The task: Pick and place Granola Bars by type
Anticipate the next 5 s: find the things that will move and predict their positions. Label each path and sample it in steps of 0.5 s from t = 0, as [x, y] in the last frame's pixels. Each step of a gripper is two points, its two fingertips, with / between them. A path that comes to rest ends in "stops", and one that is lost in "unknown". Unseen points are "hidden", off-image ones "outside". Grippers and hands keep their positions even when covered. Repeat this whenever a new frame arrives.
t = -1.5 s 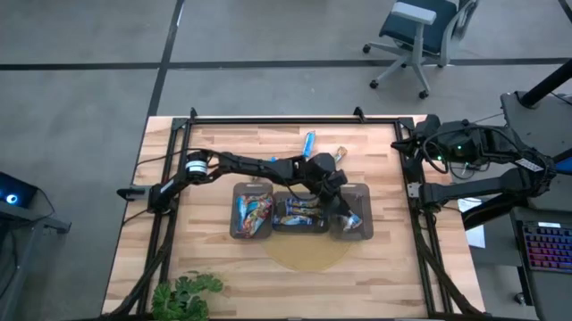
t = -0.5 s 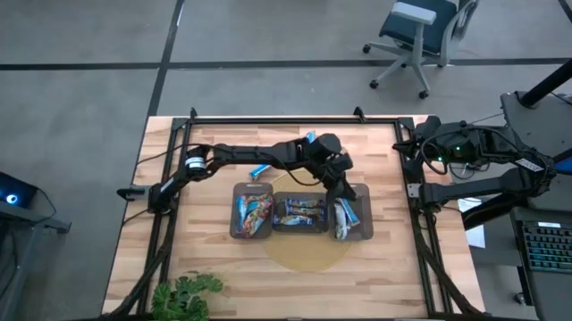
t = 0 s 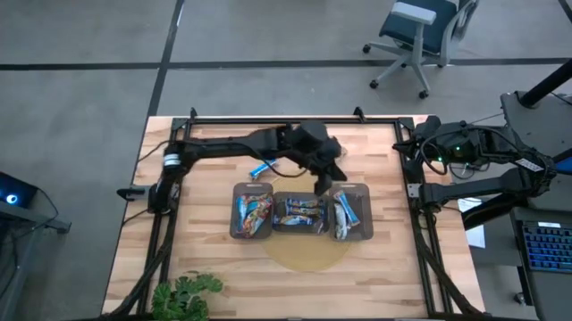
robot's left gripper: [346, 178]/[346, 178] [314, 160]/[314, 160] [278, 150]/[278, 150] [265, 143]/[265, 143] stops
robot's right gripper: [393, 147]/[393, 147] [393, 147]/[393, 146] [388, 144]/[388, 144] [377, 134]/[378, 133] [370, 118]/[377, 109] [358, 121]/[364, 108] [353, 127]/[355, 113] [348, 134]/[345, 121] [340, 145]/[336, 133] [334, 151]/[336, 141] [333, 154]/[344, 151]

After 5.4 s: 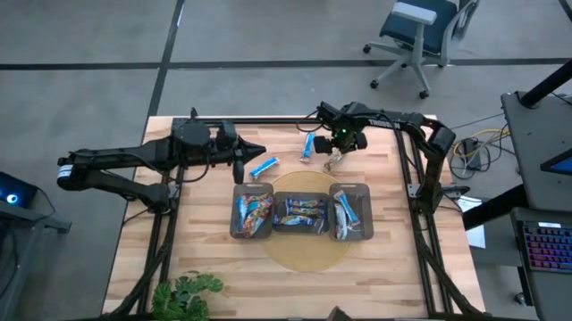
granola bar in gold, silver and blue wrapper: [335, 159] [335, 159] [335, 159] [335, 159] [334, 159] [334, 159] [335, 160] [335, 160] [334, 159] [335, 146] [341, 131]
robot's right gripper: [328, 154]/[339, 153] [330, 159]/[341, 160] [334, 154]/[344, 159] [335, 155]/[345, 161] [332, 156]/[342, 162] [331, 157]/[341, 163] [333, 158]/[339, 162] [335, 159]/[337, 160] [334, 157]/[336, 158] [332, 144]/[334, 145] [340, 126]/[341, 127]

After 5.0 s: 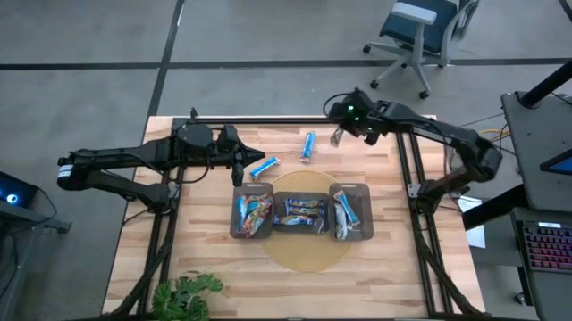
granola bar in gold, silver and blue wrapper: [341, 131] [360, 114] [376, 106] [387, 106] [388, 113] [389, 123] [397, 127] [400, 138] [411, 146] [397, 158] [389, 169]
robot's right gripper: [340, 126]/[341, 127] [361, 106]/[362, 107] [378, 99]/[379, 100] [385, 101]/[386, 102] [385, 109]/[385, 109] [385, 122]/[385, 121] [394, 122]/[393, 121] [397, 132]/[396, 131] [407, 143]/[406, 141] [393, 154]/[391, 152] [385, 169]/[384, 168]

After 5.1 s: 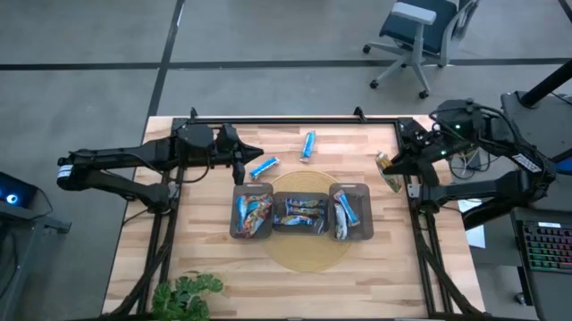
granola bar in gold, silver and blue wrapper: [388, 171] [384, 174] [384, 178] [372, 183] [354, 189] [351, 195] [352, 200] [350, 202] [350, 206] [349, 222] [349, 222]
robot's right gripper: [384, 171]/[383, 170] [379, 174]/[379, 173] [378, 179]/[378, 178] [374, 185]/[374, 183] [362, 192]/[362, 190] [355, 201]/[356, 199] [350, 205]/[350, 203] [343, 206]/[343, 204] [345, 207]/[345, 205] stops

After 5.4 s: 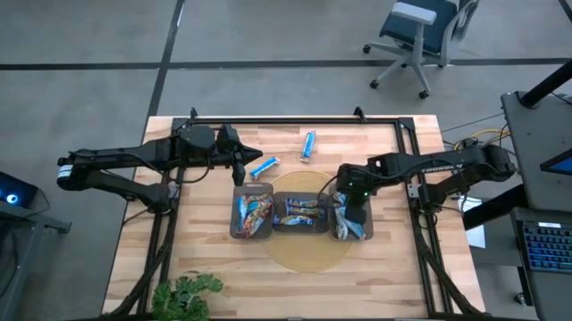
robot's left gripper: [262, 153]/[262, 153] [261, 151]/[263, 156] [259, 150]/[263, 160] [258, 149]/[263, 160] [259, 145]/[262, 157] [258, 142]/[263, 153] [246, 121]/[253, 131] [258, 124]/[264, 134] [264, 137]/[269, 146] [260, 149]/[266, 157] [258, 158]/[265, 166]
robot's right gripper: [344, 205]/[344, 205] [328, 190]/[328, 190] [324, 178]/[324, 178] [335, 167]/[335, 167] [355, 147]/[355, 147] [358, 154]/[358, 154] [363, 153]/[363, 153] [363, 155]/[363, 155] stops

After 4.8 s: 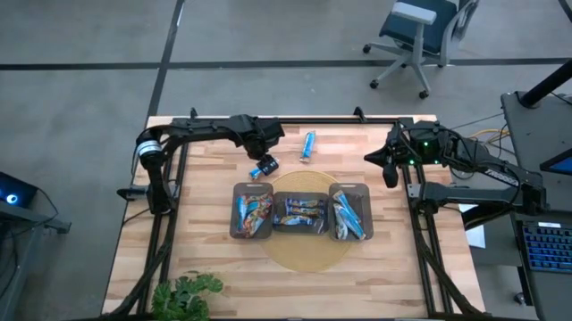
blue granola bar: [264, 168] [264, 168] [264, 168] [264, 168] [264, 168] [264, 168] [265, 168] [266, 169] [268, 167] [280, 161] [292, 155]
robot's left gripper: [259, 155]/[265, 163] [259, 159]/[265, 167] [261, 159]/[267, 166] [259, 165]/[266, 172] [259, 167]/[265, 173] [261, 165]/[267, 171] [266, 164]/[271, 170] [267, 165]/[272, 171] [267, 167]/[271, 172] [269, 165]/[271, 168] [278, 155]/[280, 158]

